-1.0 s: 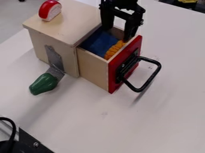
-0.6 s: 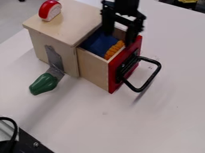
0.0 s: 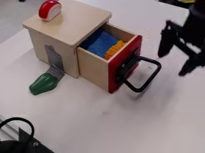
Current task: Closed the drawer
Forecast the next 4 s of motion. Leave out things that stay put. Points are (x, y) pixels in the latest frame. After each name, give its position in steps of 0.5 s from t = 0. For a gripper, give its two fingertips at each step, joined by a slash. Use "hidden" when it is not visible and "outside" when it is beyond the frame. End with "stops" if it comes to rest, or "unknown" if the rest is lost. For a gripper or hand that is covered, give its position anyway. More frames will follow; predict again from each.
wooden drawer with red front and black handle: (112, 58) (109, 56) (104, 54) (101, 53) (101, 53) (96, 50) (86, 46) (80, 43) (81, 43)
black robot gripper: (160, 57)/(180, 75) (153, 75)/(172, 92) (153, 65)/(173, 82) (153, 57)/(174, 73) (133, 66)/(152, 81) (120, 73)/(134, 83) (113, 76)/(119, 81) (106, 68)/(113, 73) (105, 57)/(122, 65)

